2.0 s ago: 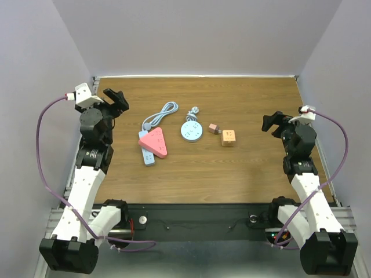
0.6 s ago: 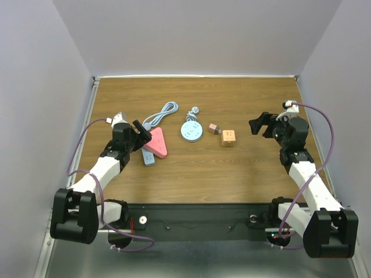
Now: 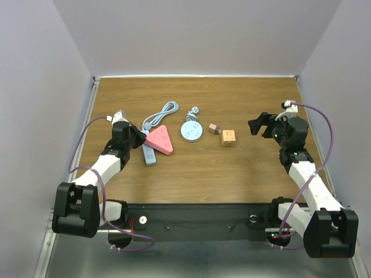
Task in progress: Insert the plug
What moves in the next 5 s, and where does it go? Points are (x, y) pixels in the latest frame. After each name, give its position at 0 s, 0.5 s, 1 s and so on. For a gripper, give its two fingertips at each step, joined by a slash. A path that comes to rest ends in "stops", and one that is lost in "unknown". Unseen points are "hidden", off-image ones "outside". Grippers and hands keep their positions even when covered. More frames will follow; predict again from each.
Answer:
pink triangular socket adapter: (159, 140) (161, 140) (163, 138) (165, 136) (165, 136) (165, 136) (165, 136) (165, 136) (165, 135) (166, 133) (170, 128)
robot's left gripper: (145, 135)/(145, 135) (144, 138)/(149, 135) (143, 144)/(152, 138) (147, 142)/(154, 136) (148, 142)/(155, 136) (146, 141)/(154, 135) (148, 142)/(156, 136) (150, 141)/(157, 135) (153, 139)/(157, 136) (154, 136)/(158, 133) (156, 127)/(159, 124)
robot's right gripper: (248, 121)/(265, 121) (215, 128)/(229, 123) (186, 141)/(198, 135) (176, 140)/(188, 135) (170, 139)/(181, 133) (167, 140)/(178, 134) (166, 141)/(177, 136) (165, 142)/(175, 137) (164, 142)/(174, 136) (165, 142)/(177, 137) (169, 122)/(181, 118)

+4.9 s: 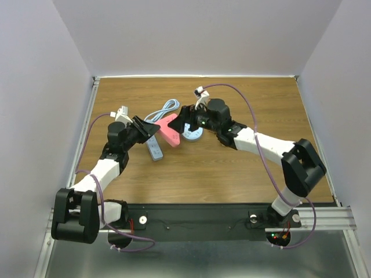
pink triangular socket adapter: (169, 129) (172, 120) (174, 116) (175, 115) (176, 115) (189, 110) (199, 109) (205, 110) (208, 111) (208, 113) (205, 121)
long blue power strip: (152, 144) (152, 144) (152, 144) (152, 144) (152, 144) (152, 144) (152, 144) (152, 144) (153, 144) (159, 143) (168, 144)
robot's left gripper: (155, 128)/(159, 125) (156, 119)/(159, 117) (157, 117)/(160, 116) (159, 116)/(160, 116) (160, 116)/(162, 116) (153, 124)/(161, 120) (144, 137)/(157, 131) (145, 146)/(159, 141) (147, 147)/(160, 143) (153, 147)/(163, 145) (169, 148)/(178, 148)
robot's right gripper: (168, 124)/(180, 120) (179, 118)/(190, 118) (177, 121)/(183, 119) (175, 120)/(178, 118) (177, 116)/(177, 114) (192, 110)/(192, 110) (201, 109)/(202, 109) (207, 110)/(208, 109) (210, 111)/(210, 110) (210, 112)/(210, 111) (207, 121)/(207, 122)

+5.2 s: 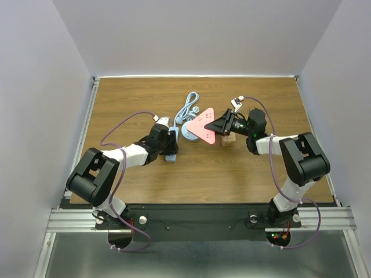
pink triangular socket adapter: (203, 125) (192, 129) (188, 134) (185, 136) (184, 137) stops
robot's left gripper: (168, 148)/(178, 148) (164, 153)/(175, 152) (161, 157)/(170, 154) (165, 156)/(169, 154) (165, 156)/(169, 154) (166, 156)/(170, 155) (166, 156)/(169, 155) (166, 156)/(169, 155) (165, 158)/(169, 156) (165, 158)/(169, 157) (162, 148)/(171, 145)
robot's right gripper: (204, 126)/(205, 128) (193, 131)/(194, 133) (188, 134)/(189, 136) (186, 138)/(187, 140) (184, 134)/(185, 136) (183, 135)/(185, 137) (183, 135)/(185, 137) (184, 136)/(185, 137) (184, 136)/(186, 138) stops

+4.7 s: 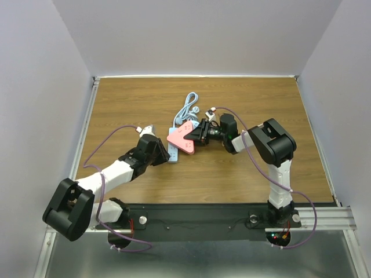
pink triangular socket adapter: (183, 138) (183, 138) (183, 138) (183, 137) (184, 138) (185, 138) (185, 139) (181, 136) (163, 135) (152, 135) (152, 136)
long blue power strip: (173, 145) (173, 145) (173, 145) (173, 145) (174, 145) (174, 145) (174, 145) (171, 144) (153, 144) (142, 144) (141, 145)
robot's left gripper: (164, 156)/(169, 155) (161, 142)/(171, 139) (165, 142)/(174, 139) (168, 140)/(172, 139) (168, 142)/(172, 140) (169, 142)/(173, 140) (169, 141)/(173, 140) (157, 139)/(170, 135) (145, 135)/(160, 130) (142, 136)/(158, 131) (140, 135)/(157, 131)
robot's right gripper: (185, 138)/(187, 140) (185, 138)/(187, 140) (185, 138)/(187, 140) (185, 137)/(187, 140) (186, 138)/(188, 140) (188, 138)/(193, 143) (188, 138)/(192, 141) (182, 135)/(187, 138) (163, 132)/(167, 134) (148, 137)/(155, 140) (152, 138)/(163, 140)

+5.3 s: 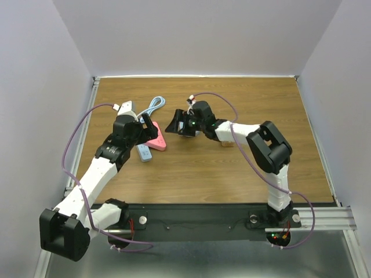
orange cube plug adapter: (228, 138) (228, 138) (228, 138) (228, 138) (228, 138) (228, 138) (223, 140) (214, 144) (220, 146) stops
robot's left gripper: (140, 133)/(157, 129) (152, 131)/(168, 128) (163, 130)/(179, 128) (164, 129)/(180, 128) (164, 130)/(180, 129) (164, 130)/(180, 129) (165, 130)/(180, 129) (166, 128)/(181, 128) (167, 127)/(183, 127) (196, 135)/(211, 138) (210, 140)/(227, 144)
robot's right gripper: (165, 131)/(177, 133) (197, 119)/(212, 121) (224, 143)/(242, 147) (224, 147)/(241, 151) (222, 145)/(238, 149) (222, 140)/(233, 144) (217, 139)/(229, 140) (212, 139)/(222, 138) (216, 144)/(221, 144) (232, 127)/(250, 132) (246, 126)/(262, 135)

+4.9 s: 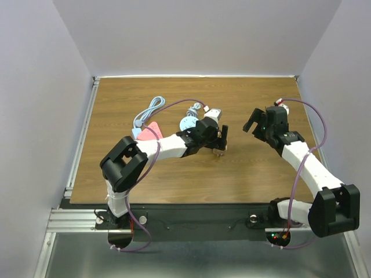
orange cube plug adapter: (220, 146) (220, 147) hidden hidden (218, 141) (220, 142) (225, 143) (223, 135) (222, 127) stops
robot's left gripper: (209, 139)/(226, 143) (210, 146)/(227, 151) (212, 145)/(225, 149) (208, 145)/(219, 153) (213, 139)/(222, 149) (216, 140)/(226, 151) (219, 141)/(228, 152) (218, 140)/(228, 150) (189, 130)/(206, 137) (174, 115)/(191, 117) (178, 111)/(194, 113)
robot's right gripper: (246, 126)/(262, 135) (243, 125)/(259, 134) (240, 126)/(255, 134) (228, 129)/(241, 135) (223, 135)/(232, 139) (222, 136)/(230, 140) (222, 138)/(228, 141) (223, 138)/(228, 141) (222, 123)/(228, 126) stops

